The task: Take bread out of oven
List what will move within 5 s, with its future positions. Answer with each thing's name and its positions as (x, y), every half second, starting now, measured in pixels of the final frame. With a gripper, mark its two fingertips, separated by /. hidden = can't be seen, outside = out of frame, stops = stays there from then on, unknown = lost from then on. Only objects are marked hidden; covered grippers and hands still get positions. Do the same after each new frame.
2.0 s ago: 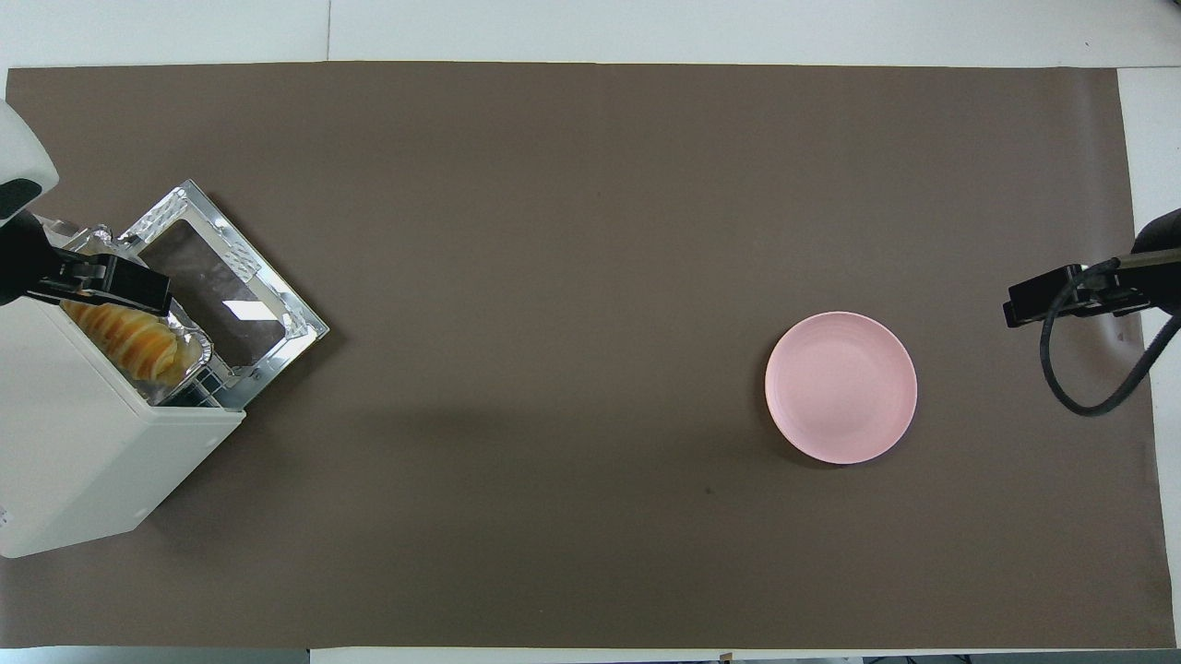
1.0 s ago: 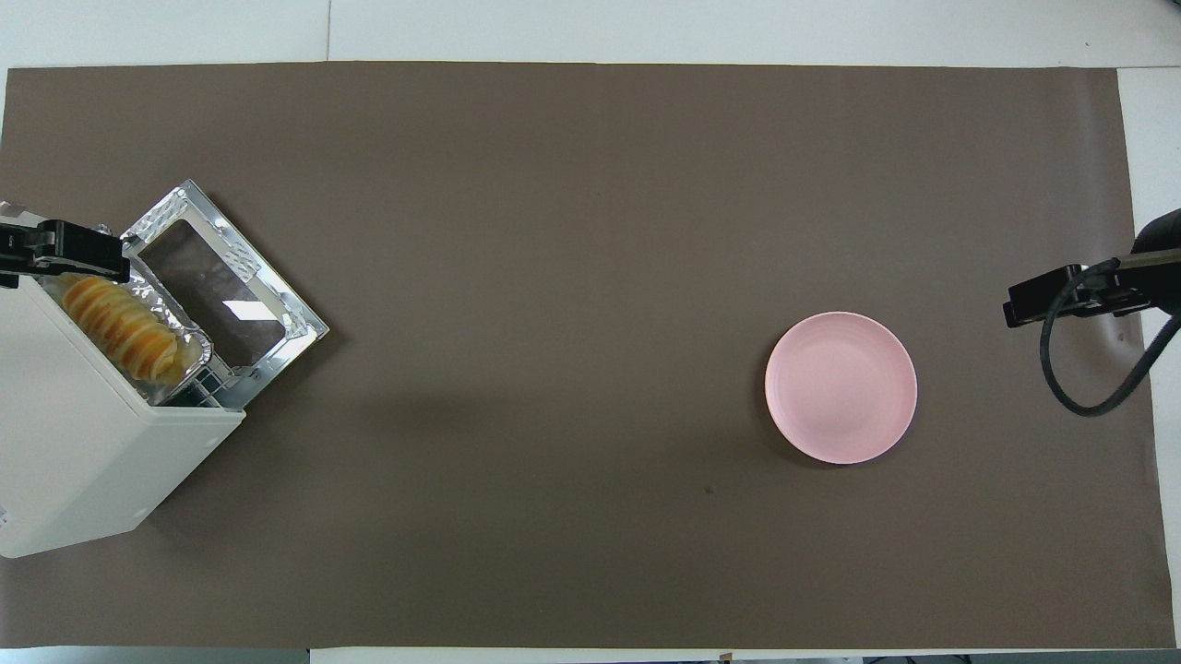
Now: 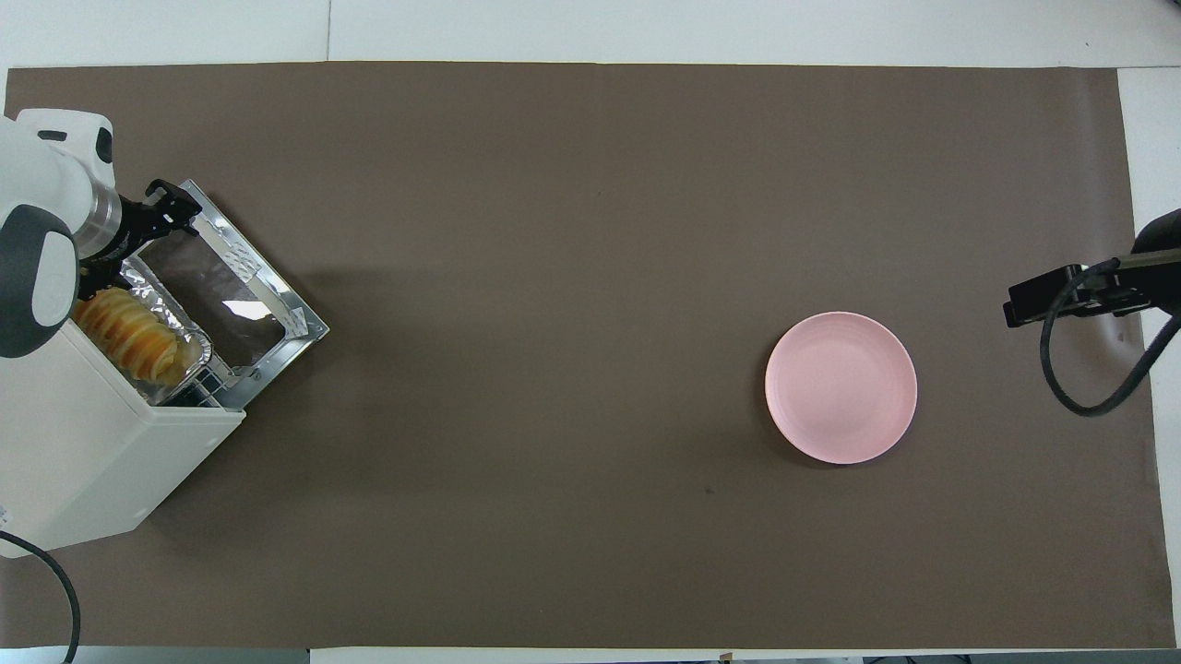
foil tray: (124, 323) (124, 323) (132, 314) (223, 271) (394, 258) (520, 288) stops
golden ridged bread: (125, 326) (125, 326) (133, 314) (223, 265) (392, 256) (518, 288) stops
robot's left gripper: (182, 227)/(120, 277) (206, 260)/(161, 305) (174, 283)/(173, 284) (253, 216)/(252, 216) (482, 253)/(481, 253) (569, 296)/(568, 296) (567, 277)/(525, 276) (353, 197)/(271, 211) (175, 281)/(76, 291) (180, 340)/(78, 346) (168, 343)/(62, 347)
robot's right gripper: (1113, 304)/(1013, 315) (1113, 304)/(1013, 315) (1113, 304)/(1013, 315) (1113, 309)/(1013, 319) (1116, 309)/(1016, 319) (1117, 309)/(1017, 319) (1111, 312)/(1012, 322) (1033, 305)/(937, 319) (778, 325)/(690, 332) (627, 305)/(555, 303) (613, 305)/(550, 304)

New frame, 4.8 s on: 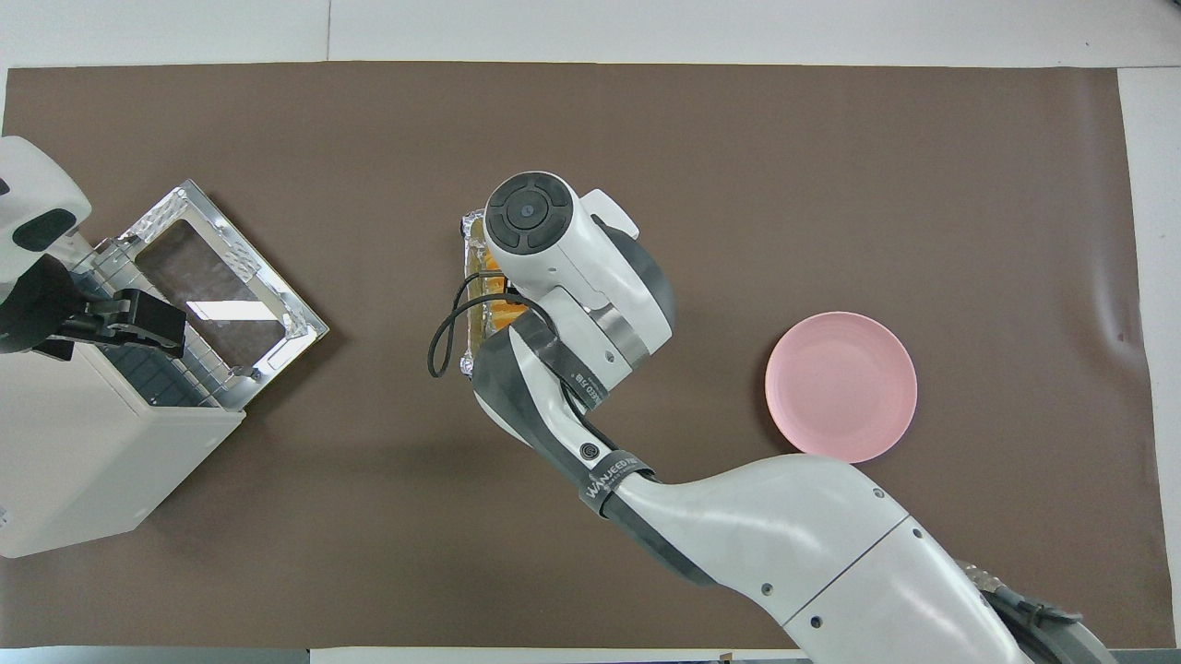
foil tray: (517, 295) (517, 295) (518, 292) (554, 266) (680, 198) (744, 195) (776, 197) (775, 197) (775, 197) (775, 197) (786, 206)
golden ridged bread: (513, 293) (513, 293) (515, 290) (550, 266) (677, 201) (736, 197) (765, 197) (764, 197) (764, 197) (764, 197) (777, 207)
robot's right gripper: (609, 304)/(543, 302) (600, 306)/(551, 306) (564, 304)/(562, 304) (608, 275)/(607, 275) (733, 207)/(731, 207) (822, 189)/(820, 190) (821, 205)/(808, 207) (823, 197)/(781, 207) (807, 194)/(766, 205) (787, 205)/(762, 211) (785, 217)/(780, 218)

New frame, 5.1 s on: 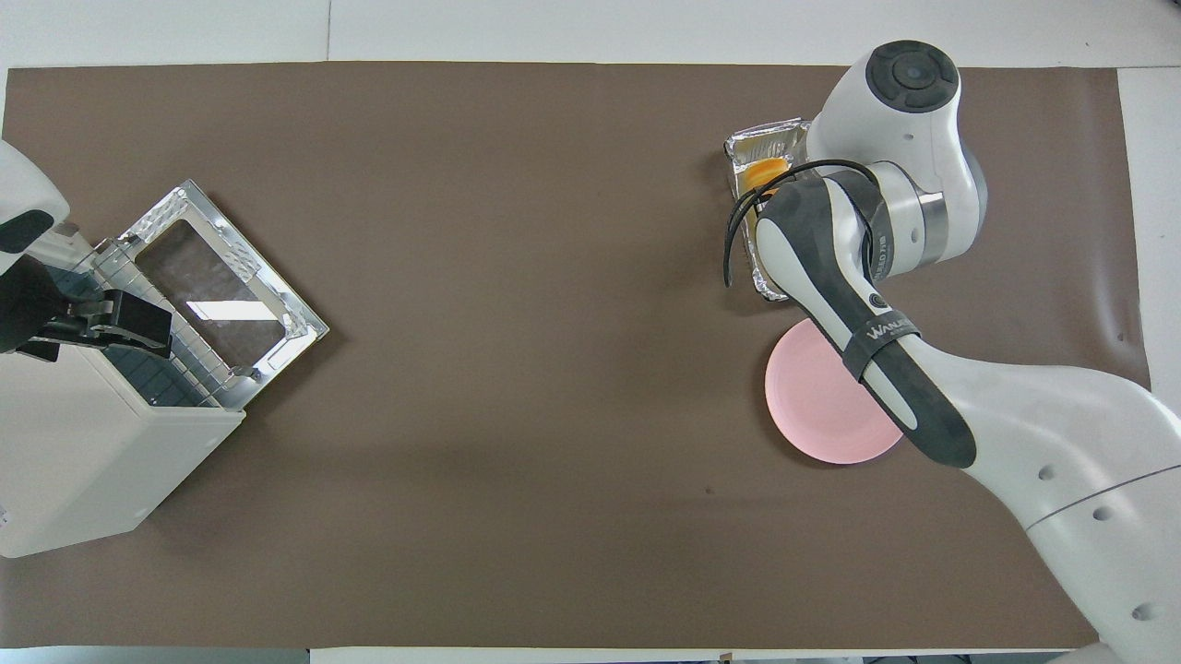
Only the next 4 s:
golden ridged bread: (781, 210) (814, 278) (828, 356) (825, 384) stops
robot's right gripper: (792, 219)/(787, 221) (836, 261)/(830, 262) (840, 369)/(835, 370) (833, 393)/(828, 394) (838, 392)/(823, 395) (909, 350)/(837, 364) (1009, 319)/(922, 337) (1085, 333)/(988, 351) (1072, 302)/(978, 319)

